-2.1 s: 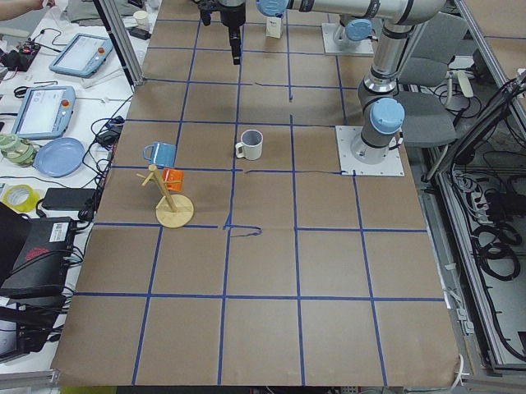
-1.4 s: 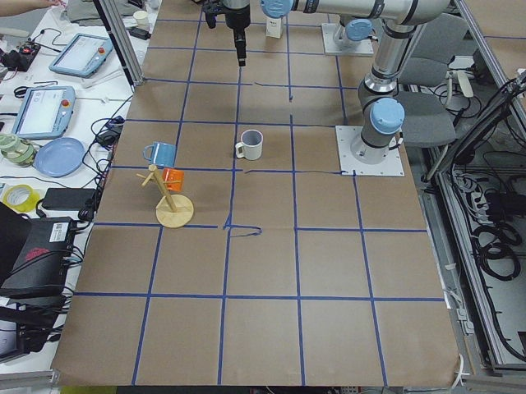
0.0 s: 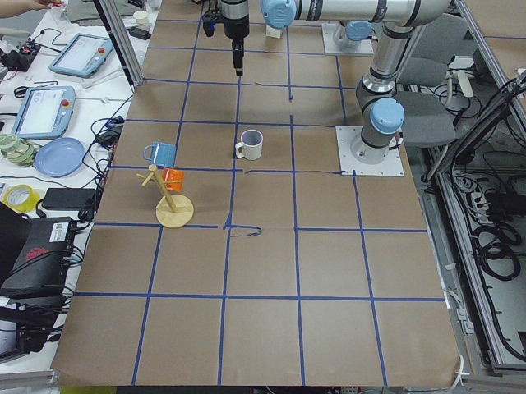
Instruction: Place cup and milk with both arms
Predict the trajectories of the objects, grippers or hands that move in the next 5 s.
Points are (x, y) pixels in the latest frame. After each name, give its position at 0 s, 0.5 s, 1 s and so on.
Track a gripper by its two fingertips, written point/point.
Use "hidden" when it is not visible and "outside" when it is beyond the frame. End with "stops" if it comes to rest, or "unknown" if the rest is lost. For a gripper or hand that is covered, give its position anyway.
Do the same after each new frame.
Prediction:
white mug: (251, 144) (251, 144) (251, 144) (251, 144) (251, 144) (251, 144) (251, 124) (252, 95) (251, 74) (246, 76) (241, 78)
left gripper: (239, 76)/(238, 71) (243, 121)/(242, 114) (248, 141)/(247, 133) (252, 154)/(251, 145) (252, 153)/(251, 146) (252, 151)/(251, 147) (253, 129)/(253, 125) (256, 99)/(255, 95) (257, 76)/(256, 73) (251, 78)/(250, 74) (246, 80)/(245, 76)

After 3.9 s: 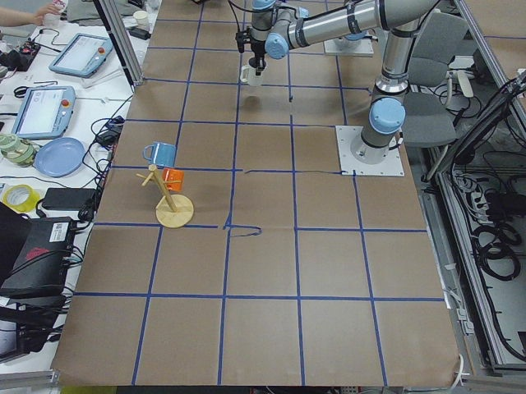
white mug: (252, 73) (247, 75) (242, 77) stops
blue and white milk carton: (275, 19) (275, 19) (275, 19) (275, 19) (275, 19) (275, 19) (274, 17) (272, 15) (262, 13) (253, 17) (248, 32)
left gripper: (258, 76)/(257, 72) (253, 77)/(252, 74) (247, 79)/(246, 75) (243, 77)/(242, 73) (240, 74)/(239, 69) (236, 71)/(236, 66) (236, 69)/(236, 64) (238, 69)/(238, 64) (241, 69)/(241, 64) stops

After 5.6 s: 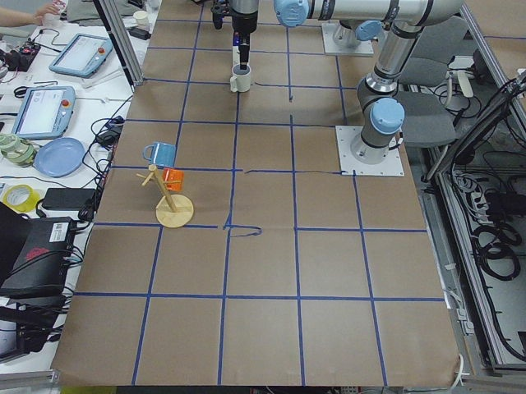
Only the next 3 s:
right gripper: (242, 34)/(242, 30) (242, 36)/(242, 32) (242, 38)/(242, 34) (242, 37)/(242, 32) (242, 31)/(242, 26) (242, 25)/(242, 21) (242, 24)/(242, 19)

